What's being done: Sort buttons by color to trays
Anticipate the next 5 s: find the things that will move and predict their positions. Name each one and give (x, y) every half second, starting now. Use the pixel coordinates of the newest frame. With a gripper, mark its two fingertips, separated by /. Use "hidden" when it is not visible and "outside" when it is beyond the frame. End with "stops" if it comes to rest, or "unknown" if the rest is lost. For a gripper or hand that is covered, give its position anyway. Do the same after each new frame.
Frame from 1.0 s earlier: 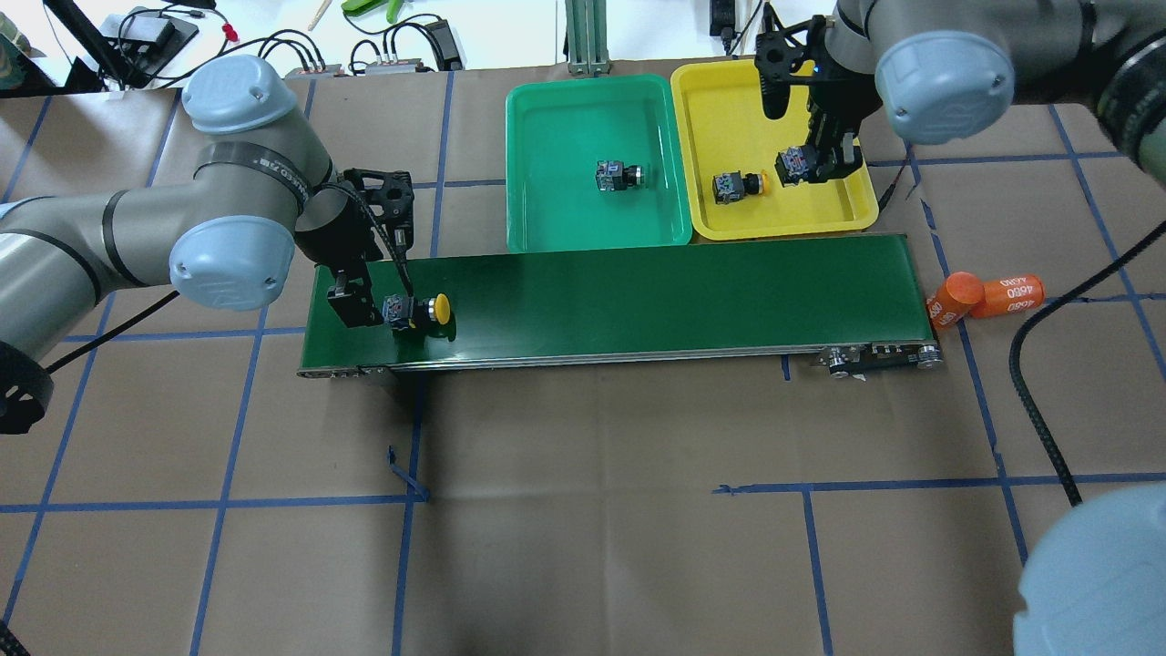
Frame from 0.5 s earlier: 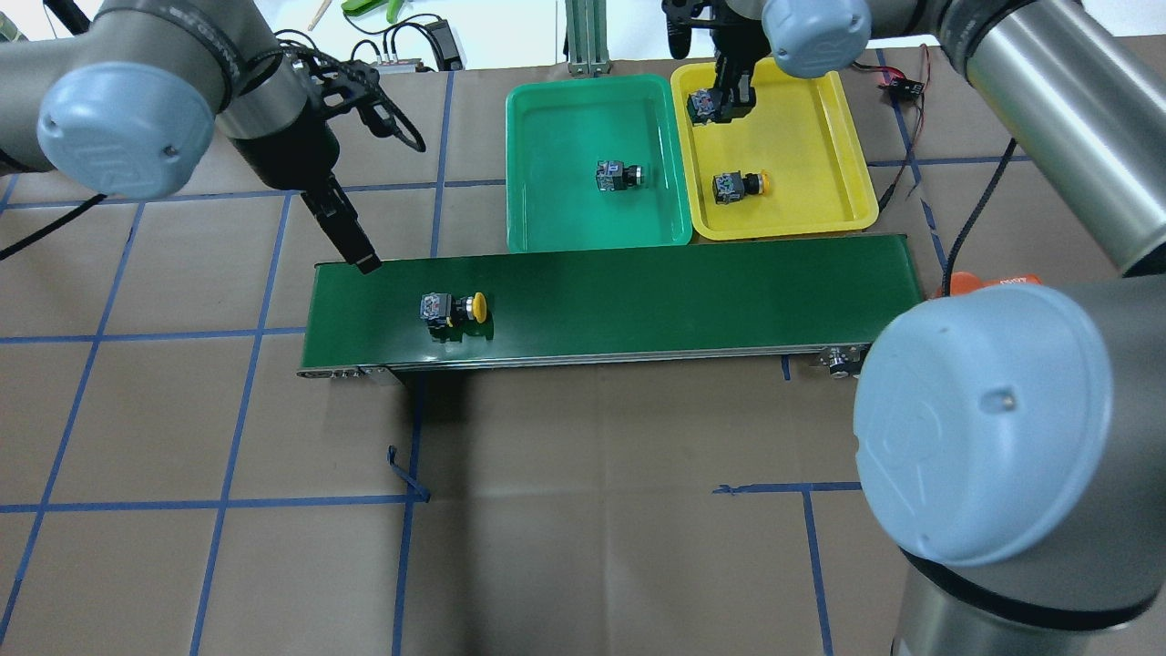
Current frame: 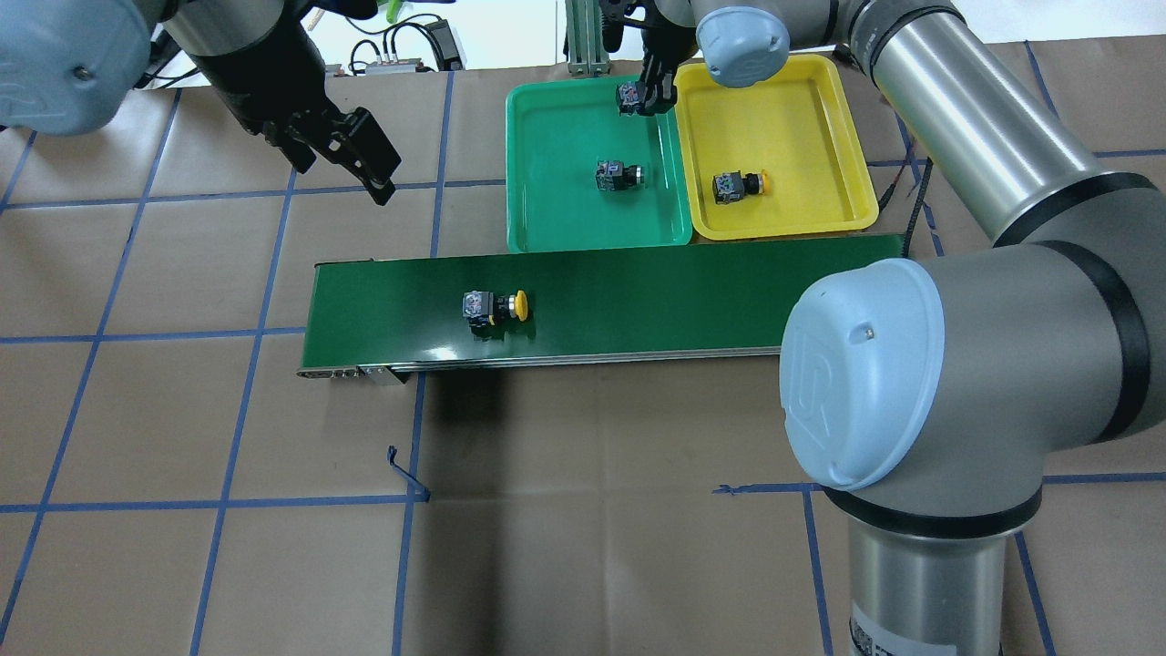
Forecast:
yellow-capped push button: (494, 308) (532, 306) (571, 304) (609, 302) (647, 300) (687, 298) (725, 297) (763, 294) (799, 290) (826, 229) (853, 164)
green-capped push button: (643, 97) (636, 149) stops
robot's left gripper: (317, 170)/(387, 199) (249, 160)/(341, 168) (220, 165)/(317, 164) (221, 166)/(319, 164) (222, 173)/(321, 164) stops
robot's right gripper: (649, 110)/(648, 86) (656, 125)/(654, 73) (727, 155)/(718, 105) (769, 244)/(757, 189) (736, 293)/(733, 234) (712, 318)/(710, 256) (725, 316)/(717, 254) (768, 317)/(762, 261) (803, 306)/(796, 271) (845, 287)/(838, 260) (875, 200)/(868, 172)

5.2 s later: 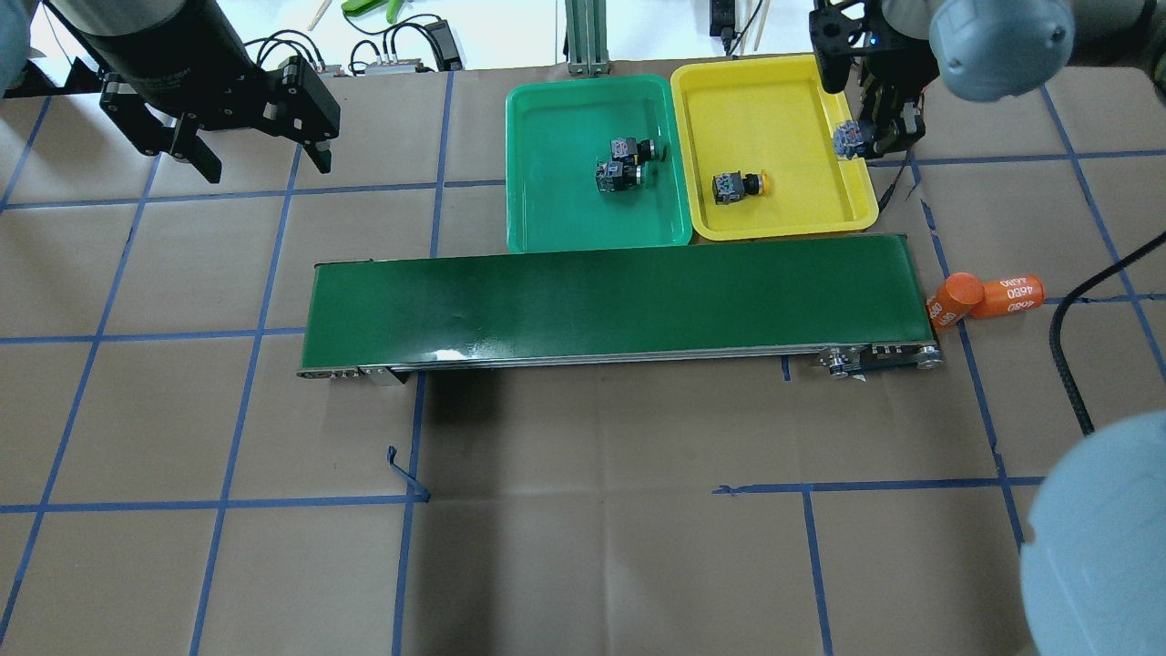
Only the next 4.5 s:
yellow-capped push button: (864, 137) (818, 81) (773, 116) (754, 144) stops
robot's right gripper: (870, 152)/(863, 125) (822, 97)/(817, 73) (776, 128)/(772, 104) (787, 119)/(781, 69) (809, 114)/(831, 64) (823, 144)/(890, 115) (819, 182)/(911, 173) (794, 224)/(894, 227) (817, 212)/(917, 212) (820, 220)/(923, 221)

